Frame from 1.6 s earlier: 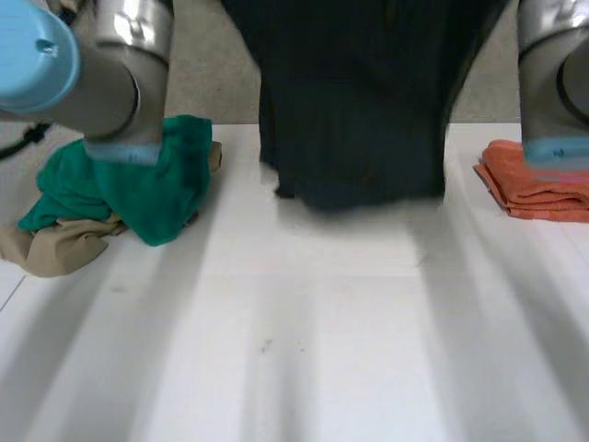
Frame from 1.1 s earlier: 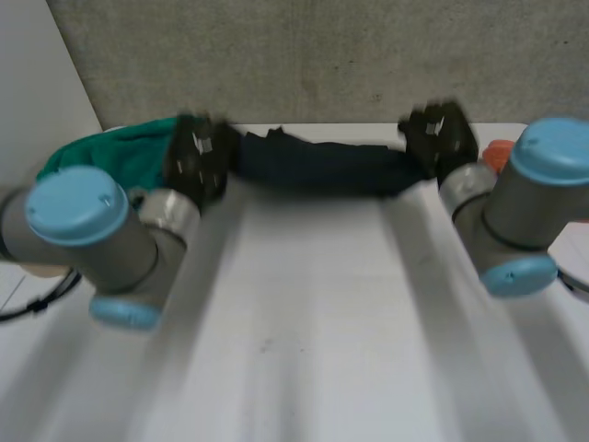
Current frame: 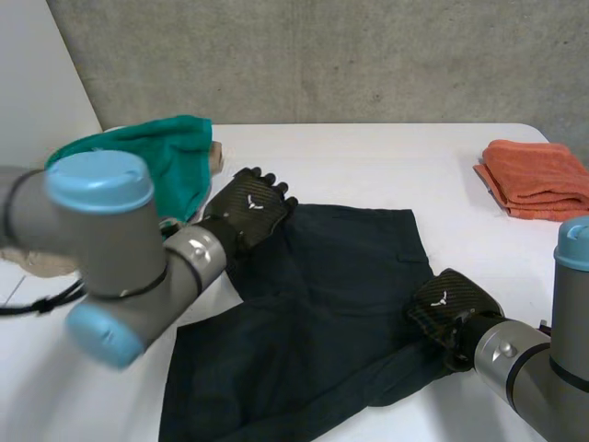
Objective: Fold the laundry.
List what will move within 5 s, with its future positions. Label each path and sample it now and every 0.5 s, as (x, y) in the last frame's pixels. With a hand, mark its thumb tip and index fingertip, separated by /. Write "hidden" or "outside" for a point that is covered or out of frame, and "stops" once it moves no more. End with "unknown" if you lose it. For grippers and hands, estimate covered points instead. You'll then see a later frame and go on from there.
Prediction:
dark shorts: (299, 327) (298, 327) (297, 327) (296, 326) (294, 324) (290, 318) (285, 308) (283, 306) (306, 348) (299, 285) (293, 285)
left robot hand: (262, 238)/(294, 202) (254, 238)/(279, 208) (247, 239)/(265, 215) (236, 238)/(251, 217) (221, 234)/(237, 212) (164, 290)/(179, 265) (175, 333)/(191, 238) (219, 424)/(236, 382) (201, 440)/(204, 435) (210, 204)/(222, 183) (221, 230)/(240, 171)
right robot hand: (425, 339)/(409, 311) (425, 338)/(408, 309) (425, 337)/(408, 308) (423, 332)/(407, 303) (419, 320)/(404, 295) (412, 296)/(394, 274) (401, 258)/(385, 230) (403, 258)/(387, 230) (462, 357)/(449, 331) (394, 216)/(378, 194) (410, 269)/(392, 241)

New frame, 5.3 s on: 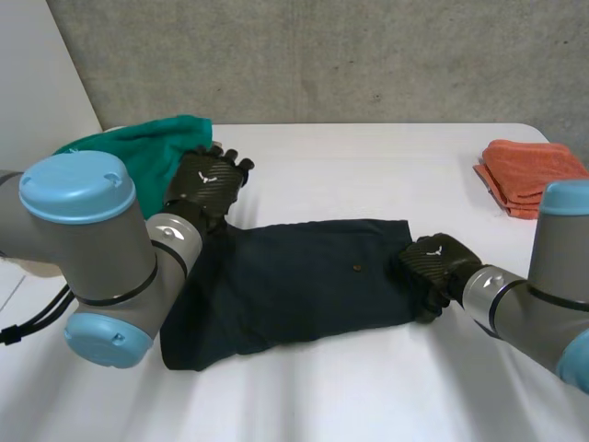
dark shorts: (290, 285) (372, 290) (326, 310) (325, 309) (331, 314) (320, 304) (325, 274) (457, 167) (540, 162) stops
left robot hand: (226, 244)/(249, 165) (216, 242)/(243, 152) (217, 226)/(240, 128) (287, 308)/(299, 225) (271, 334)/(283, 252) (309, 291)/(349, 202) (346, 236)/(413, 136) (335, 170)/(407, 44) (346, 190)/(417, 71) (353, 176)/(416, 54) (221, 129)/(248, 22)
right robot hand: (419, 296)/(399, 265) (487, 243)/(468, 215) (313, 270)/(277, 223) (376, 300)/(337, 230) (394, 292)/(347, 218) (368, 301)/(338, 249) (356, 288)/(341, 256) (479, 160)/(463, 118) (575, 166)/(561, 124) outside (469, 179)/(436, 92)

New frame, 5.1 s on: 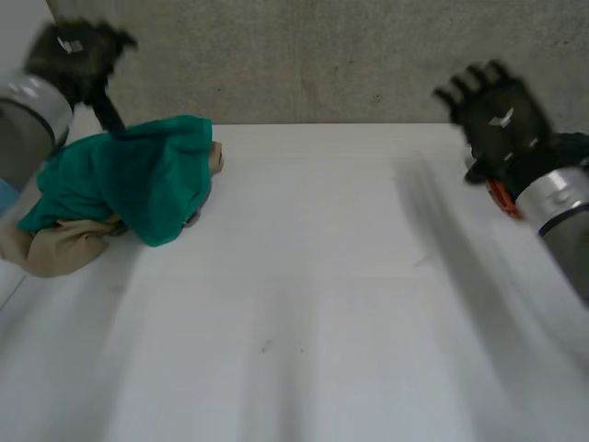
green towel: (131, 177) (132, 180) (207, 118) (299, 258) (299, 258) (298, 257) (294, 255) (290, 252) (288, 246) stops
left robot hand: (120, 132)/(134, 41) (133, 177)/(144, 150) (237, 69)/(258, 28) (296, 247)/(326, 170) (168, 265)/(190, 213) (136, 269)/(151, 235) (139, 257)/(152, 220) (142, 246)/(154, 205) (134, 276)/(152, 232) (133, 290)/(144, 258) (137, 254)/(145, 229)
right robot hand: (469, 179)/(436, 92) (452, 271)/(411, 193) (475, 250)/(441, 166) (470, 285)/(440, 197) (440, 357)/(407, 275) (419, 368)/(394, 299) (430, 359)/(408, 294) (442, 350)/(421, 290) (448, 307)/(429, 260) (451, 285)/(432, 245) (455, 290)/(434, 250)

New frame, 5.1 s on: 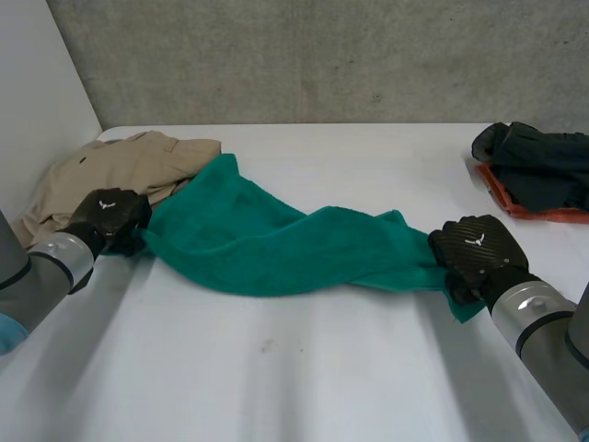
green towel: (290, 243) (318, 238) (336, 87) (332, 185) (329, 264) (326, 270) (323, 276) (324, 211) (321, 148) (336, 243) (352, 269)
left robot hand: (138, 247)/(145, 224) (120, 140)/(121, 112) outside outside (196, 106)/(202, 78) (180, 153)/(188, 126) (163, 200)/(175, 173) (160, 124)/(170, 97) (163, 127)/(170, 99) (161, 299)/(187, 263) (191, 226)/(210, 192)
right robot hand: (456, 291)/(434, 250) (557, 212)/(532, 180) (554, 63)/(550, 32) (499, 184)/(470, 121) (460, 280)/(411, 196) (484, 278)/(439, 217) (508, 275)/(467, 238) (487, 145)/(471, 114) (480, 133)/(463, 97) (520, 296)/(491, 265) (506, 239)/(484, 210)

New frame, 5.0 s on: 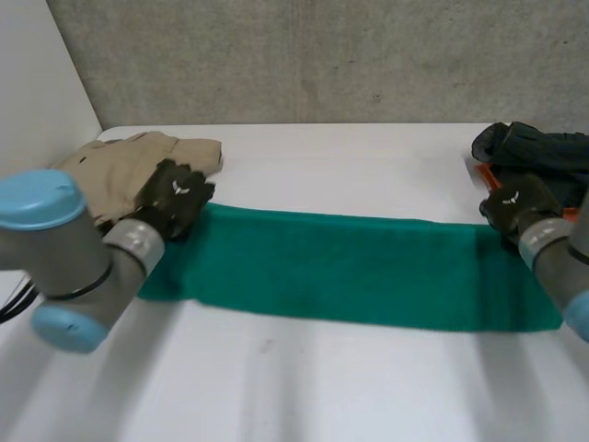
green towel: (352, 269) (354, 256) (354, 256) (377, 259) (377, 259) (377, 259) (377, 259) (377, 259) (378, 259) (381, 258) (351, 264)
left robot hand: (191, 226)/(210, 192) (228, 205)/(260, 146) (227, 224)/(257, 145) (226, 216)/(253, 132) (205, 218)/(230, 126) (210, 228)/(235, 138) (212, 234)/(237, 144) (209, 236)/(234, 145) (214, 239)/(240, 147) (208, 235)/(233, 142) (213, 232)/(239, 137)
right robot hand: (506, 239)/(484, 210) (477, 207)/(461, 166) (510, 314)/(491, 257) outside (436, 227)/(408, 166) (544, 297)/(525, 240) (580, 290)/(562, 244) (570, 275)/(553, 222) (554, 282)/(531, 248) (441, 212)/(409, 173) (379, 255)/(338, 194)

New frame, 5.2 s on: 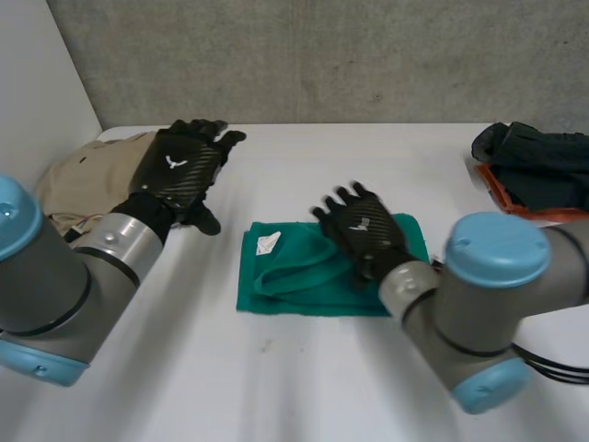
green towel: (335, 267) (336, 267) (338, 267) (354, 271) (326, 274) (326, 274) (326, 274) (316, 264) (333, 223) (461, 102) (548, 138)
left robot hand: (215, 230)/(243, 135) (242, 238)/(269, 150) (268, 245)/(295, 165) (257, 240)/(283, 162) (224, 231)/(240, 145) (297, 299)/(307, 219) (288, 233)/(314, 147) (311, 231)/(350, 143) (325, 219)/(376, 125) (314, 176)/(367, 73) (318, 188)/(370, 87)
right robot hand: (359, 284)/(315, 212) (385, 286)/(350, 229) (411, 289)/(386, 246) (444, 250)/(428, 221) (281, 290)/(253, 249) (360, 297)/(334, 225) (370, 295)/(328, 218) (350, 287)/(320, 234) (359, 239)/(340, 202) (492, 93)/(479, 49) (587, 152)/(578, 115)

